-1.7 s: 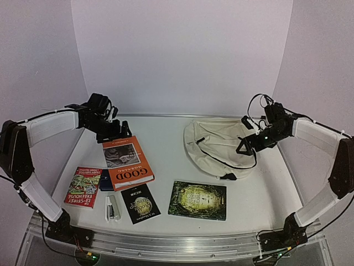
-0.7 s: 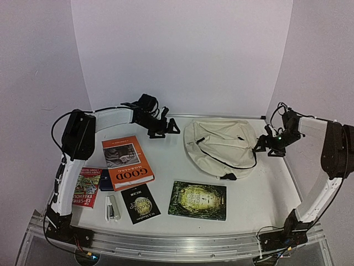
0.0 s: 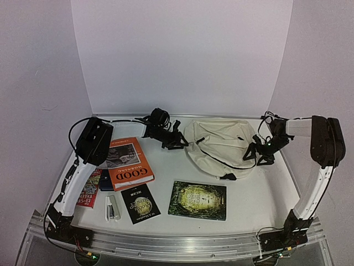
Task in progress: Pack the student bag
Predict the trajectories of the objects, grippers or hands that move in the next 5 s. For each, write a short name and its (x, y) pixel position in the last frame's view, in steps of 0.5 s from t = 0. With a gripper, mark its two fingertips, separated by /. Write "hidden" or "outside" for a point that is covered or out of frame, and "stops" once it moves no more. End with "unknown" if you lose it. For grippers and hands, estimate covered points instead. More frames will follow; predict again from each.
cream backpack with black zipper: (221, 147) (216, 149) stops
robot's left gripper: (183, 148)/(188, 145) (179, 150)/(179, 150) (179, 150)/(179, 150) (179, 150)/(179, 150) (179, 151)/(179, 151) (178, 151)/(178, 151) (178, 152)/(178, 152) (177, 150)/(177, 150) (173, 151)/(174, 150) (170, 146)/(179, 142) (181, 143)/(189, 139)
robot's right gripper: (244, 159)/(257, 164) (237, 159)/(250, 162) (218, 128)/(227, 128) (193, 142)/(202, 144) (188, 143)/(196, 145) (185, 143)/(192, 146) (185, 146)/(187, 147) (188, 139)/(188, 139) (193, 149)/(193, 149) stops

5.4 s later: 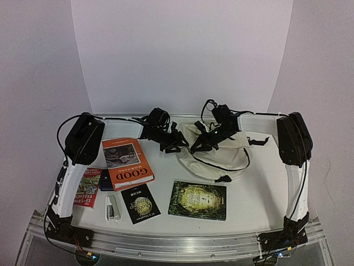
robot's left gripper: (181, 150)/(188, 146) (185, 151)/(189, 149) (186, 151)/(186, 151) (181, 146)/(181, 146) (172, 145)/(179, 140) (176, 135)/(185, 147) (191, 149)/(194, 164) (198, 154)/(198, 156) (192, 151)/(192, 151) (184, 144)/(188, 156) (205, 146)/(208, 160)
robot's right gripper: (192, 150)/(192, 150) (191, 152)/(191, 152) (193, 157)/(193, 157) (203, 153)/(203, 153) (207, 152)/(207, 152) (207, 153)/(207, 153) (207, 154)/(207, 154) (207, 154)/(207, 154) (224, 154)/(224, 154) (226, 156)/(226, 156) (218, 156)/(218, 156)

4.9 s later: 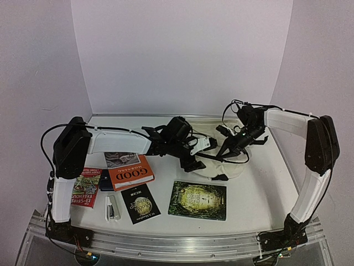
cream backpack with black zipper: (214, 149) (214, 149) (212, 149) (210, 149) (206, 150) (204, 150) (204, 150) (204, 150) (205, 146) stops
robot's left gripper: (200, 150)/(204, 167) (204, 151)/(206, 158) (193, 158)/(193, 159) (187, 153)/(187, 154) (188, 143)/(192, 156) (216, 150)/(220, 164) (214, 165)/(214, 165) (210, 161)/(210, 164) (190, 139)/(201, 154) (147, 134)/(168, 135) (119, 152)/(139, 144)
robot's right gripper: (218, 157)/(218, 157) (220, 155)/(220, 155) (237, 155)/(237, 155) (246, 151)/(246, 151) (239, 151)/(239, 151) (233, 151)/(233, 151) (233, 153)/(233, 153) (234, 153)/(234, 153) (234, 139)/(242, 143) (206, 131)/(217, 134) (181, 150)/(193, 149)

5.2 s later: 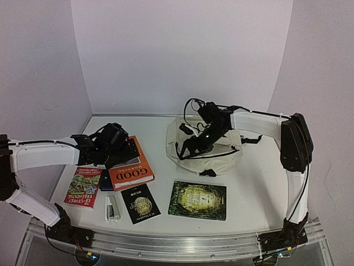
robot's left gripper: (117, 159)/(137, 150) (135, 157)/(155, 152) (140, 155)/(160, 151) (152, 154)/(171, 152) (176, 144)/(192, 147) (179, 161)/(187, 162) (175, 167)/(180, 168) (170, 164)/(184, 166) (157, 152)/(177, 152) (175, 158)/(192, 164) (122, 158)/(142, 151)
robot's right gripper: (181, 158)/(192, 155) (214, 155)/(220, 149) (214, 157)/(219, 152) (213, 149)/(213, 149) (206, 138)/(206, 138) (220, 119)/(220, 119) (230, 132)/(230, 132) (225, 140)/(232, 139) (217, 118)/(231, 119) (216, 135)/(228, 135) (170, 150)/(181, 148)

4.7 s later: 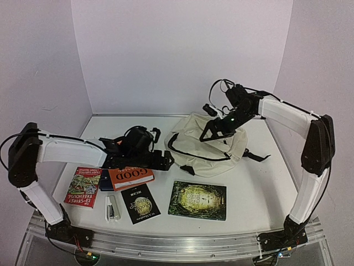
orange Good Morning book: (128, 162) (128, 162) (128, 162) (128, 162) (128, 162) (132, 159) (133, 158) (133, 158) (135, 156) (134, 148) (143, 133)
robot's left gripper: (154, 160)/(173, 161) (110, 166)/(130, 156) (100, 175)/(114, 164) (108, 171)/(117, 163) (102, 173)/(111, 164) (114, 163)/(118, 160) (108, 164)/(112, 160) (114, 167)/(117, 164) (119, 160)/(119, 160) (115, 144)/(115, 144) (125, 127)/(125, 127)
robot's right gripper: (201, 140)/(212, 138) (160, 162)/(171, 160) (152, 168)/(163, 167) (151, 168)/(162, 167) (152, 171)/(162, 171) (151, 172)/(161, 171) (151, 172)/(160, 171) (151, 171)/(160, 170) (152, 171)/(161, 170) (161, 137)/(173, 143) (162, 136)/(172, 144)

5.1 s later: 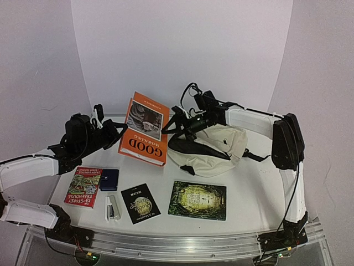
orange Good Morning book: (145, 129) (153, 119) (164, 110) (177, 101) (184, 96) (179, 99) (172, 105) (165, 110) (155, 117) (145, 123) (135, 130)
robot's left gripper: (126, 126)/(126, 126) (132, 115)/(132, 115) (136, 110)/(136, 110) (130, 114)/(134, 103) (142, 125)/(149, 111) (162, 116)/(166, 105) (166, 116)/(166, 110) (154, 122)/(154, 120) (131, 120)/(131, 118) (122, 129)/(123, 128) (121, 136)/(122, 134)
robot's right gripper: (163, 132)/(172, 141) (171, 126)/(178, 135) (172, 103)/(171, 113) (178, 102)/(177, 105) (194, 94)/(194, 98) (189, 100)/(188, 103) (186, 106)/(185, 109) (188, 111)/(192, 121) (191, 150)/(201, 144) (194, 156)/(202, 149) (198, 147)/(198, 147)

